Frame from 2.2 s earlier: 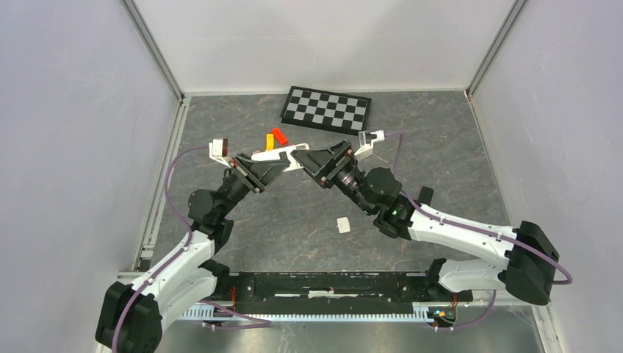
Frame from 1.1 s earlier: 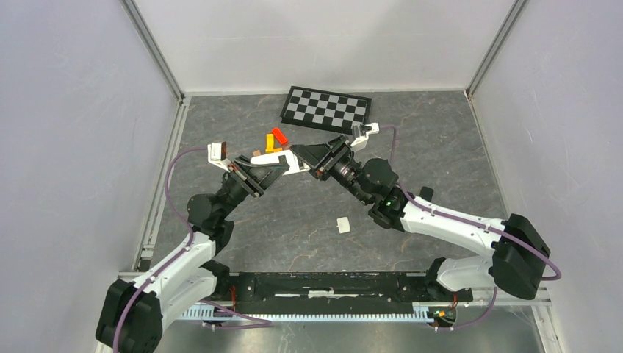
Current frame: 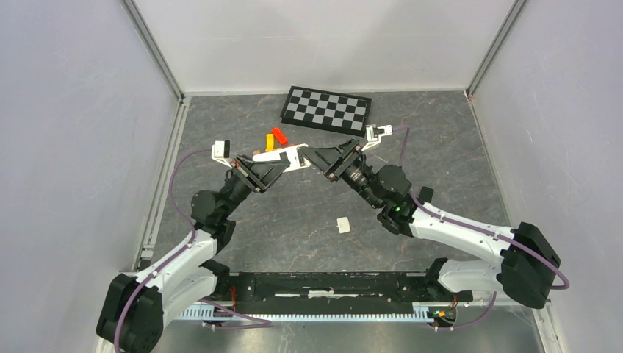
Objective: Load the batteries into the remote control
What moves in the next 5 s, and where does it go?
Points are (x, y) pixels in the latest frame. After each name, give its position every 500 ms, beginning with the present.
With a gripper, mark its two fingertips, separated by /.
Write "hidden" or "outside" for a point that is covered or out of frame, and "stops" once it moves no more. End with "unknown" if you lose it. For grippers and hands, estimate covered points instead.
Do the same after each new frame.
white remote control: (281, 159) (281, 159) (283, 167) (284, 176) (286, 184) (291, 186) (293, 182) (297, 185) (308, 193) stops
small dark battery: hidden hidden hidden hidden hidden (376, 176) hidden hidden (334, 199) (331, 195) (330, 195)
robot's left gripper: (290, 159)/(289, 159) (290, 159)/(289, 159) (290, 160)/(289, 160) (289, 174)/(290, 174) (291, 186)/(293, 186) (296, 188)/(297, 187) (297, 183)/(299, 183) (301, 188)/(303, 186) (312, 195)/(313, 193) stops
robot's right gripper: (301, 149)/(305, 152) (298, 155)/(299, 156) (298, 153)/(306, 156) (347, 152)/(365, 153) (373, 173)/(387, 167) (374, 174)/(381, 167) (377, 171)/(377, 171) (369, 181)/(369, 181) (335, 198)/(335, 198) (332, 195)/(332, 195) (330, 196)/(332, 196)

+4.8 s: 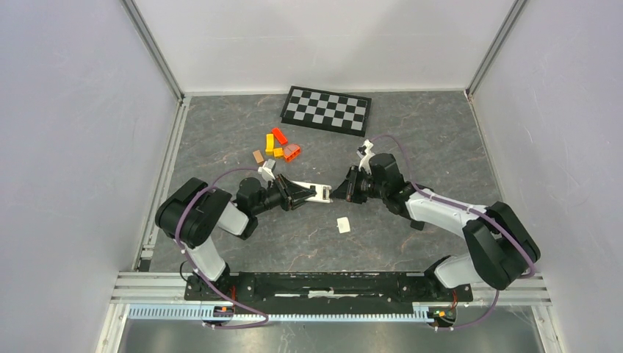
white remote control: (311, 192) (311, 192) (310, 191) (310, 193) (310, 193) (310, 194) (314, 200) stops
robot's left gripper: (315, 194)/(316, 192) (315, 194)/(316, 192) (315, 193)/(315, 191) (314, 195)/(315, 193) (314, 194)/(315, 192) (315, 196)/(316, 194) (319, 203)/(319, 200) stops
robot's right gripper: (331, 196)/(331, 196) (329, 195)/(330, 195) (329, 195)/(329, 195) (325, 194)/(327, 195) (327, 197)/(328, 198) (321, 190)/(336, 191) (320, 204)/(331, 189) (324, 213)/(330, 199) stops

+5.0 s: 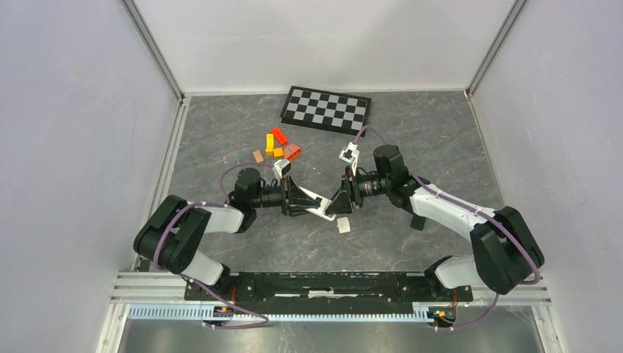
white remote control: (316, 204) (316, 205) (315, 204) (316, 203) (316, 202) (315, 202) (312, 200) (309, 198) (301, 195) (292, 197) (291, 197)
small dark battery: hidden hidden hidden hidden hidden (328, 209) (326, 206) (324, 204) (317, 201) (306, 203) (306, 203)
robot's left gripper: (319, 207)/(320, 205) (319, 208)/(319, 206) (319, 208)/(319, 205) (319, 207)/(319, 204) (318, 207)/(319, 205) (318, 207)/(319, 205) (318, 208)/(319, 206) (316, 204)/(316, 203) (301, 196)/(303, 195) (293, 200)/(295, 198) (292, 201)/(295, 199)
robot's right gripper: (326, 212)/(329, 204) (326, 213)/(330, 203) (327, 214)/(330, 204) (326, 215)/(329, 206) (327, 218)/(330, 205) (326, 213)/(328, 204) (327, 210)/(328, 207) (328, 207)/(332, 196) (341, 203)/(354, 189) (346, 226)/(350, 202) (348, 233)/(347, 209)

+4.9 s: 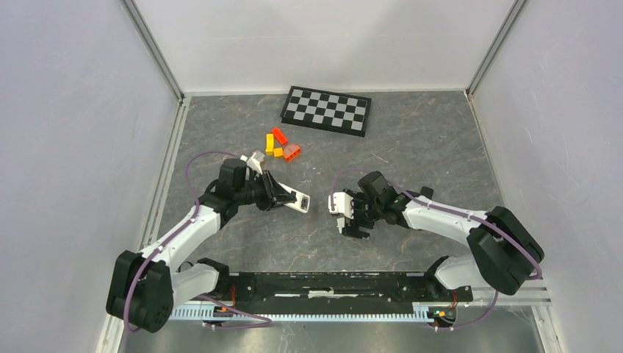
white remote control: (291, 197) (291, 197) (290, 196) (290, 196) (291, 198) (291, 198) (291, 198) (291, 198) (294, 202) (298, 206) (302, 210)
white battery cover: (344, 225) (344, 226) (344, 226) (343, 223) (343, 210) (347, 204) (347, 206) (347, 206) (345, 210) (343, 215) (335, 220)
small dark battery: (306, 203) (305, 202) (305, 202) (305, 202) (306, 204) (306, 204) (306, 204) (306, 204) (308, 209) (311, 214) (315, 218)
robot's left gripper: (292, 200)/(295, 199) (292, 200)/(294, 199) (292, 199)/(294, 198) (292, 200)/(294, 198) (292, 201)/(295, 199) (292, 201)/(294, 200) (292, 201)/(294, 200) (292, 201)/(294, 199) (292, 201)/(294, 199) (296, 206)/(298, 204) (304, 215)/(307, 214)
robot's right gripper: (349, 235)/(349, 210) (346, 233)/(344, 212) (345, 232)/(343, 218) (346, 228)/(345, 216) (344, 211)/(352, 200) (344, 207)/(358, 194) (342, 209)/(352, 197) (343, 211)/(355, 197) (347, 208)/(354, 199) (348, 214)/(355, 204) (337, 224)/(341, 213)

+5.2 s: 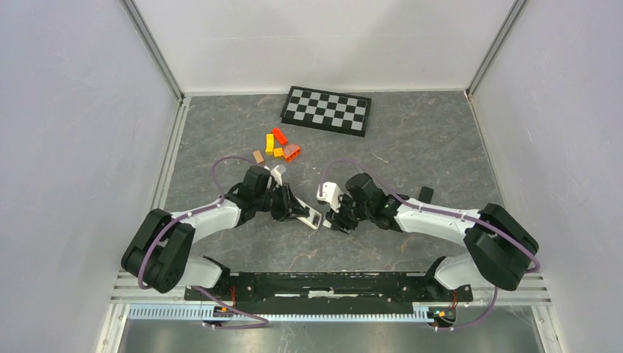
white remote control: (305, 212) (306, 213) (308, 214) (305, 211) (301, 209) (283, 202) (272, 200) (270, 203) (273, 206) (286, 210) (299, 217)
white battery cover: (329, 223) (323, 223) (321, 223) (322, 238) (325, 258) (326, 264) (326, 264) (327, 264) (330, 260) (338, 248) (342, 243)
small dark battery: (317, 219) hidden hidden hidden (313, 216) (298, 207) (287, 203) (286, 205) (289, 209) (301, 215) (314, 223)
robot's left gripper: (305, 215)/(308, 214) (306, 215)/(309, 214) (308, 217)/(310, 215) (308, 217)/(311, 216) (305, 215)/(308, 214) (285, 202)/(289, 201) (274, 204)/(277, 203) (273, 205)/(277, 204) (277, 209)/(280, 207) (289, 213)/(292, 212) (303, 220)/(305, 219)
robot's right gripper: (331, 226)/(334, 215) (325, 229)/(328, 218) (322, 227)/(325, 215) (322, 225)/(323, 219) (321, 220)/(327, 211) (322, 240)/(330, 236) (317, 255)/(325, 256) (319, 260)/(325, 262) (325, 257)/(325, 257) (339, 236)/(339, 236) (349, 222)/(350, 222)

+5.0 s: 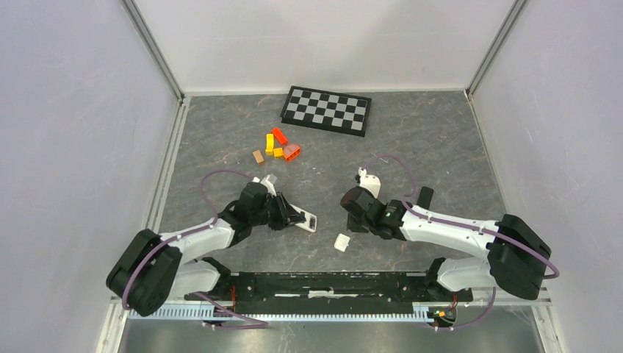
white battery cover: (342, 243) (342, 243) (342, 243) (342, 244) (342, 244) (342, 244) (343, 242) (341, 225) (345, 178) (336, 161) (322, 162)
robot's left gripper: (302, 220)/(304, 219) (290, 225)/(304, 218) (269, 228)/(290, 219) (262, 221)/(283, 213) (262, 219)/(284, 212) (262, 219)/(285, 211) (262, 218)/(285, 210) (266, 214)/(287, 207) (294, 199)/(309, 193) (320, 170)/(312, 153) (328, 167)/(311, 144)
robot's right gripper: (349, 222)/(349, 222) (339, 218)/(365, 217) (334, 231)/(345, 232) (331, 236)/(334, 237) (335, 236)/(338, 236) (337, 237)/(340, 237) (338, 238)/(338, 238) (335, 221)/(335, 221) (345, 171)/(345, 171) (337, 159)/(337, 159) (324, 163)/(324, 163)

